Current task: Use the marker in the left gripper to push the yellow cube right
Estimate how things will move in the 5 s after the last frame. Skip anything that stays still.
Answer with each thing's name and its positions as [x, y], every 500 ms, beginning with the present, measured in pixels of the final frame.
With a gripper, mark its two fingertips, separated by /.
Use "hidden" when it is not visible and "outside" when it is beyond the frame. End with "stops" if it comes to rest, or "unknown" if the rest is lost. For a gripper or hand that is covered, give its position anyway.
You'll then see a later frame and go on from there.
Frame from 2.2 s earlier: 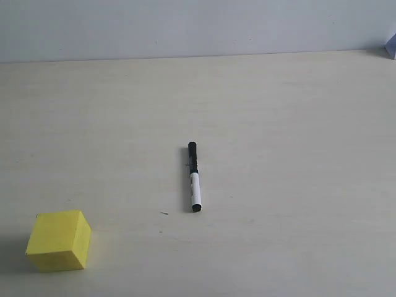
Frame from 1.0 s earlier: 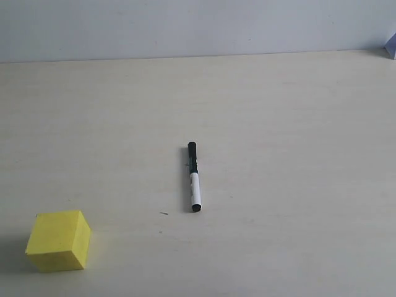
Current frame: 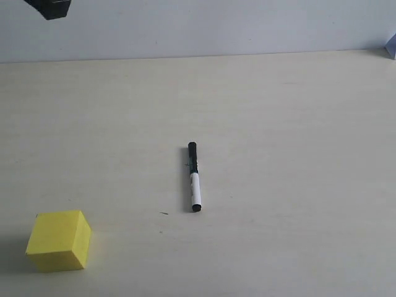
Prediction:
robot's left gripper: outside [79, 59]/[79, 59] [175, 152]/[202, 150] [189, 168]/[215, 173] [199, 150]/[224, 156] [202, 144]/[227, 150] [205, 145]/[230, 149] [199, 141]/[225, 144] [190, 150]/[219, 154] [194, 169]/[223, 175] [187, 181]/[220, 184]

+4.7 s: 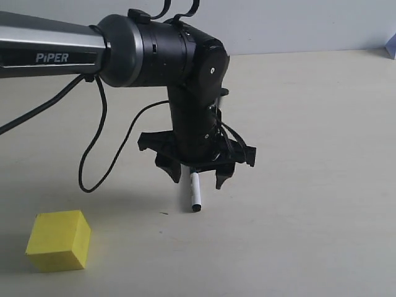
black and white marker: [194, 176] [194, 176] [194, 176] [205, 136] [139, 111] [43, 131] [2, 197] [1, 236] [1, 239] stops
yellow cube: [59, 241] [59, 241] [59, 241] [59, 241] [59, 241] [59, 241] [59, 241] [59, 241] [59, 241] [59, 241] [78, 240]
robot's left gripper: [180, 179]/[220, 186] [188, 181]/[221, 183] [189, 191]/[209, 193] [200, 152]/[211, 157] [72, 103]/[76, 120] outside outside outside outside outside outside

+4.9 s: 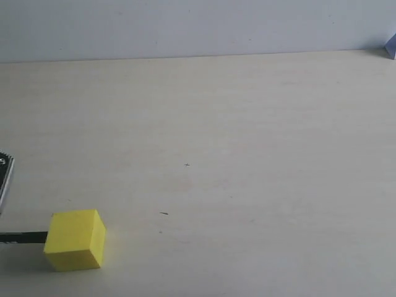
black and white marker: [2, 238] [2, 244] [5, 245] [8, 246] [35, 249] [60, 239] [72, 230] [73, 226] [77, 222] [79, 221] [82, 215]
yellow cube: [75, 240] [93, 239] [111, 238] [129, 236] [130, 236] [143, 232] [163, 227] stops
pale blue angular block: [393, 47] [393, 47] [391, 47] [388, 46] [395, 59] hidden hidden hidden hidden hidden hidden
robot's left gripper: outside outside [21, 233]/[16, 248] outside [5, 259]/[1, 273] [62, 231]/[60, 245] [44, 228]/[39, 242] [54, 224]/[49, 238] [61, 219]/[56, 233] [62, 218]/[56, 232] [64, 215]/[58, 229]

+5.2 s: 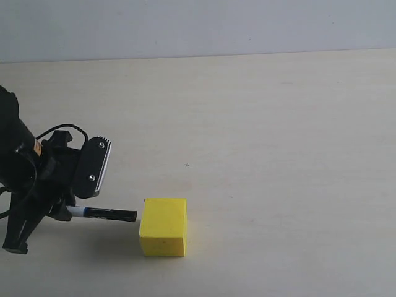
black and white marker: [84, 212] [113, 227] [91, 236] [106, 234] [128, 224] [151, 212] [168, 203] [161, 204] [187, 213] [184, 222] [187, 223]
yellow cube: [163, 227] [188, 231] [192, 231] [204, 231] [223, 230] [244, 227] [261, 225] [261, 225] [276, 229] [285, 231] [285, 231]
robot's left gripper: [69, 208]/[64, 221] [93, 222]/[87, 235] [70, 234]/[65, 248] [105, 231]/[101, 245] [142, 232]/[139, 247] [119, 226]/[117, 240] [139, 204]/[137, 218] [138, 202]/[134, 215] [172, 212]/[169, 225] [160, 219]/[158, 232] [165, 218]/[164, 232]

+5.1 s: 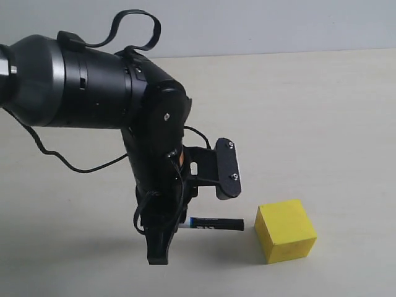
black and white marker: [190, 223] [212, 218] [217, 217] [222, 219] [243, 214] [226, 184] [156, 135] [124, 139] [92, 143] [83, 145] [87, 145]
yellow cube: [285, 231] [289, 230] [300, 228] [317, 230] [329, 232] stops
robot's left gripper: [171, 219]/[169, 233] [192, 216]/[192, 230] [180, 211]/[178, 224] [231, 215]/[230, 229] [227, 211]/[227, 225] [223, 195]/[224, 208] [124, 142]/[129, 156] [65, 147]/[74, 162] [62, 157]/[72, 170] [68, 175]/[78, 188] [74, 172]/[84, 185]

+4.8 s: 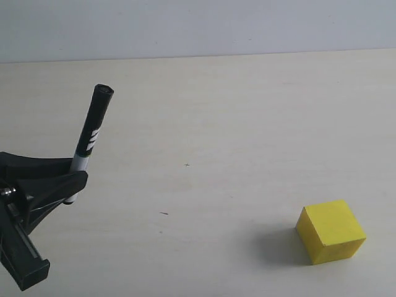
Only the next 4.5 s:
black and white marker: [87, 145] [87, 144] [25, 122] [18, 135] [11, 149] [3, 162] [15, 67] [168, 116] [179, 162] [189, 168]
robot's left gripper: [74, 172]/[84, 185] [74, 171]/[85, 184] [28, 158]/[40, 172] [6, 187]/[16, 202] [6, 188]/[16, 203] [4, 184]/[14, 199] [28, 105]/[38, 109] [162, 139]/[175, 138] [179, 181]/[191, 179] [189, 186]/[203, 184]

